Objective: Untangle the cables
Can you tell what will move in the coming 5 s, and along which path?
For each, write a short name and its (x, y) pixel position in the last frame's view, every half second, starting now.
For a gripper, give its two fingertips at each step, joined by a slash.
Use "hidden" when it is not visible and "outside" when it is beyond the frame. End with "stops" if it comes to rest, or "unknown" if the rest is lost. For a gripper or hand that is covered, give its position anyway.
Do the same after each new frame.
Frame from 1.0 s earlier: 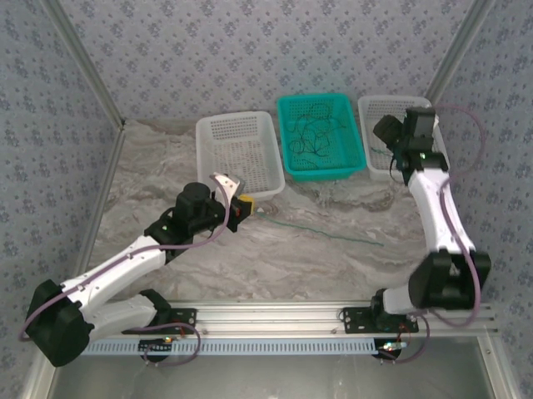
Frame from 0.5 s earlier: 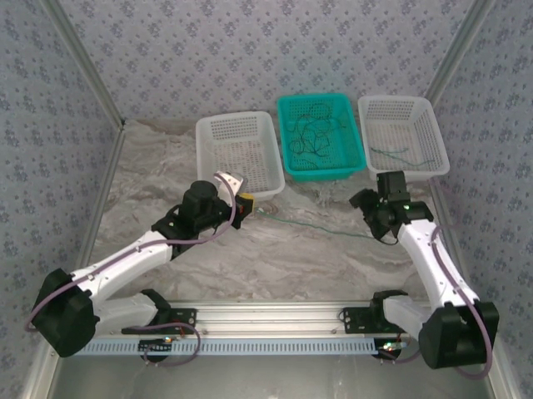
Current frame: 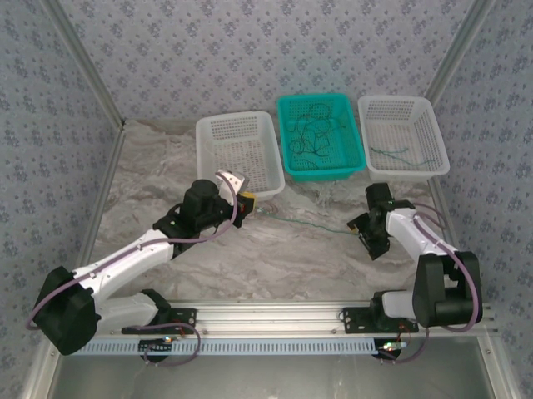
long green cable: (318, 226) (318, 226) (318, 225) (323, 222) (377, 164) (413, 134) (413, 133) (416, 154) (429, 165) stops
robot's left gripper: (255, 197)/(255, 197) (255, 197)/(255, 197) (251, 199)/(251, 199) (243, 195)/(246, 196) (242, 191)/(257, 199) (244, 189)/(264, 205) (247, 192)/(266, 208) (247, 192)/(266, 209) (244, 190)/(263, 206) (237, 188)/(259, 204) (202, 184)/(231, 191)
robot's right gripper: (355, 232)/(368, 252) (361, 232)/(366, 241) (368, 236)/(369, 237) (373, 209)/(373, 210) (414, 132)/(414, 133) (471, 80)/(471, 80) (471, 40)/(472, 41) (431, 79)/(432, 79) (405, 128)/(410, 131) (396, 108)/(421, 125) (381, 94)/(414, 105)

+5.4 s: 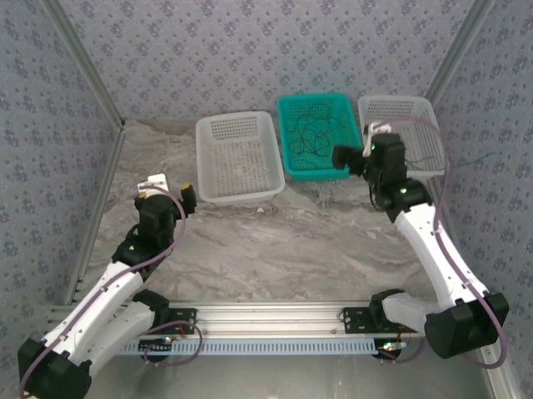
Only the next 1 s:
robot's left gripper: (153, 192)/(184, 186) (131, 209)/(160, 200) (148, 201)/(175, 196)
robot's right gripper: (341, 148)/(375, 151) (356, 203)/(386, 205) (361, 192)/(389, 195)

